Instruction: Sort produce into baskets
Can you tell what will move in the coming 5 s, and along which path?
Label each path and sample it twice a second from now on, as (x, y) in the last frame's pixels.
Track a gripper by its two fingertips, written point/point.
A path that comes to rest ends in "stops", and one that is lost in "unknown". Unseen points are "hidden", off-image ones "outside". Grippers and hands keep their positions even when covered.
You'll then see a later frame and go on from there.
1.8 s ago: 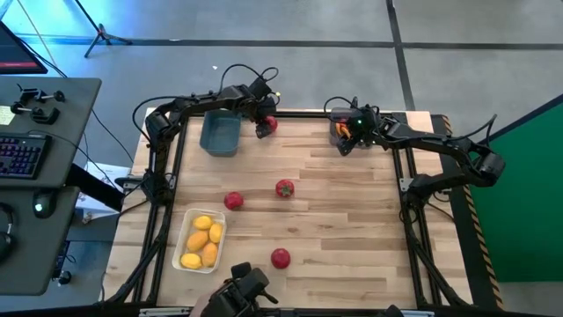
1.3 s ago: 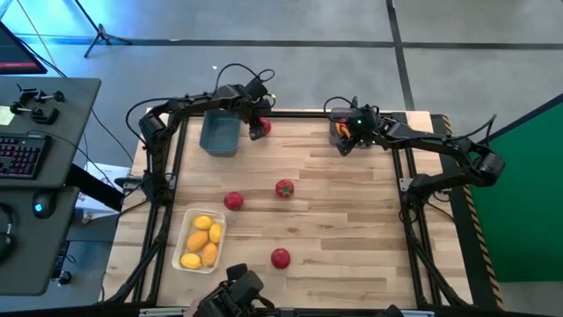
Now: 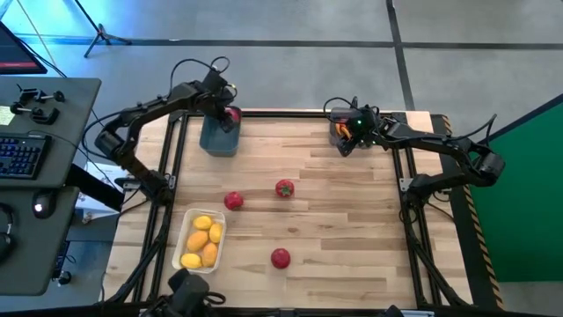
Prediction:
robot's left gripper: (224, 114)/(230, 120) (227, 118)/(233, 123) (227, 118)/(234, 125) (226, 114)/(234, 124) (228, 106)/(237, 116) (239, 114)/(245, 126) (245, 122)/(250, 135) (250, 127)/(254, 140) (232, 126)/(238, 139) (244, 137)/(248, 148) (247, 139)/(251, 149)
robot's right gripper: (340, 140)/(349, 133) (340, 140)/(348, 133) (340, 140)/(348, 133) (340, 140)/(348, 133) (336, 145)/(343, 138) (318, 154)/(324, 144) (312, 150)/(317, 140) (307, 155)/(312, 145) (306, 168)/(310, 157) (297, 199)/(302, 186) (279, 198)/(285, 181)

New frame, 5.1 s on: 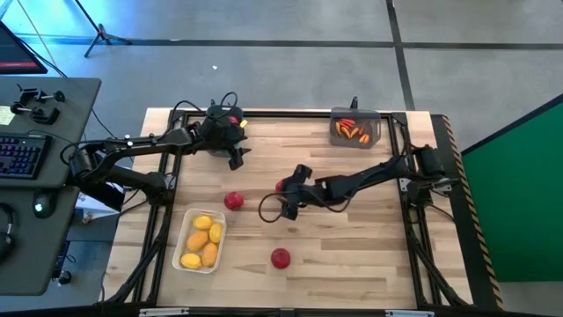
red tomato with green stem: (285, 188) (282, 190) (266, 171) (250, 151) (241, 142) (231, 134) stops
robot's left gripper: (247, 139)/(251, 149) (247, 138)/(252, 148) (226, 126)/(233, 135) (208, 117)/(217, 123) (205, 118)/(214, 123) stops
robot's right gripper: (278, 197)/(285, 180) (280, 197)/(285, 181) (263, 179)/(268, 169) (237, 149)/(243, 139) (224, 136)/(231, 128) (229, 137)/(235, 128) (228, 136)/(235, 127) (227, 137)/(235, 127) (228, 141)/(236, 131) (228, 133)/(235, 124) (227, 136)/(237, 126)

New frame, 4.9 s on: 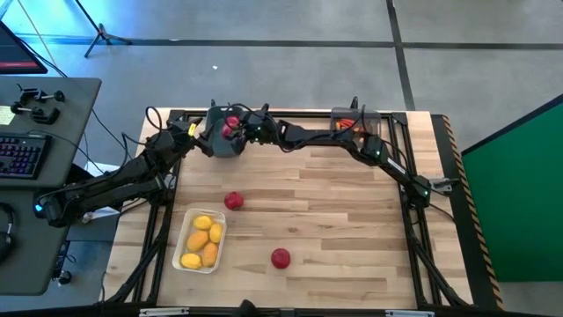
red tomato with green stem: (230, 131) (219, 145) (232, 145) stops
red pomegranate: (233, 201) (233, 201) (233, 201) (233, 201) (233, 201) (235, 199) (236, 199) (236, 198) (237, 197) (239, 190) (237, 173)
robot's left gripper: (203, 118)/(213, 124) (203, 118)/(213, 125) (206, 120)/(215, 127) (224, 139)/(229, 148) (238, 176)/(239, 184) (233, 190)/(235, 206) (230, 191)/(232, 208) (230, 191)/(233, 207) (228, 189)/(231, 205) (235, 188)/(237, 202) (232, 169)/(236, 180)
robot's right gripper: (227, 135)/(235, 126) (229, 137)/(238, 127) (240, 147)/(241, 146) (266, 171)/(266, 171) (276, 176)/(276, 176) (273, 183)/(273, 183) (273, 183)/(273, 183) (273, 182)/(273, 182) stops

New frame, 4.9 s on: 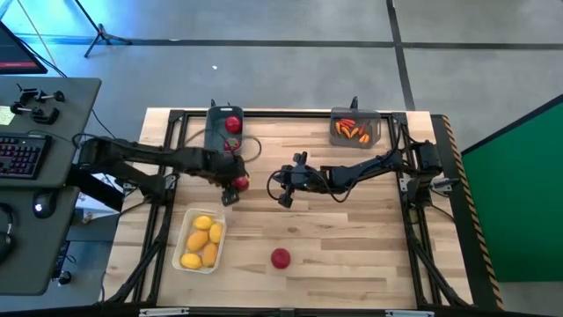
red pomegranate: (240, 182) (226, 137) (219, 120) (217, 125) (218, 137) stops
robot's left gripper: (235, 179)/(238, 190) (211, 128)/(221, 135) (210, 120)/(219, 126) (208, 117)/(220, 126) (216, 116)/(226, 125) (230, 132)/(235, 140) (244, 157)/(246, 163) (245, 171)/(246, 174) (245, 176)/(245, 179) stops
robot's right gripper: (273, 177)/(273, 177) (273, 177)/(273, 177) (273, 177)/(273, 177) (273, 177)/(273, 177) (273, 178)/(273, 178) (274, 189)/(274, 189) (279, 207)/(279, 207) (280, 221)/(283, 216) (282, 241)/(289, 227) (279, 257)/(286, 241) (273, 263)/(283, 244)

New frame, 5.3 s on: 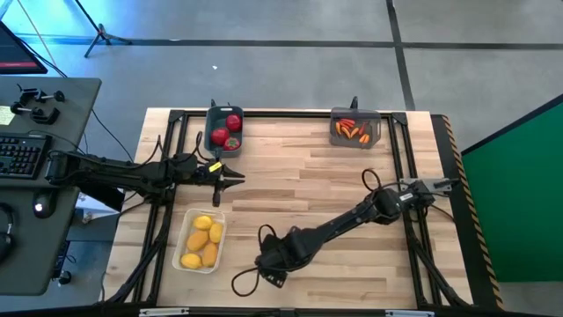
red apple: hidden hidden hidden hidden hidden hidden (239, 147) (238, 146) (237, 144) (231, 137) (218, 122)
robot's left gripper: (245, 178)/(245, 181) (244, 175)/(244, 178) (239, 158)/(240, 158) (230, 155)/(230, 155) (234, 158)/(235, 163) (235, 153)/(239, 161) (239, 149)/(243, 157) (239, 145)/(243, 153) (238, 144)/(243, 150) (234, 136)/(240, 142) (215, 124)/(224, 127)
robot's right gripper: (277, 267)/(287, 248) (278, 264)/(285, 251) (266, 217)/(271, 205) (259, 173)/(260, 161) (250, 158)/(249, 146) (247, 159)/(245, 146) (245, 158)/(243, 146) (243, 158)/(242, 146) (242, 158)/(243, 142) (247, 159)/(249, 142) (248, 150)/(250, 144)

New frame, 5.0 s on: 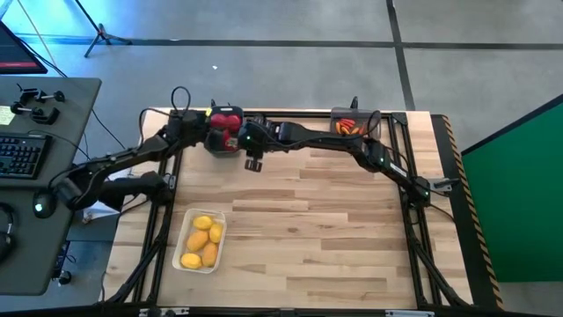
robot's left gripper: (215, 124)/(224, 127) (213, 118)/(224, 121) (207, 116)/(219, 120) (208, 118)/(220, 124) (203, 116)/(217, 123) (216, 113)/(228, 121) (245, 118)/(246, 119) (256, 131)/(256, 131) (251, 136)/(251, 137) (241, 141)/(241, 141) (231, 146)/(231, 146)
robot's right gripper: (248, 150)/(250, 144) (247, 144)/(247, 144) (253, 150)/(253, 150) (256, 148)/(256, 148) (258, 149)/(258, 149) (260, 149)/(260, 149) (268, 149)/(268, 149) (298, 148)/(298, 148) (327, 149)/(327, 149) (347, 150)/(347, 150) (355, 151)/(355, 151)

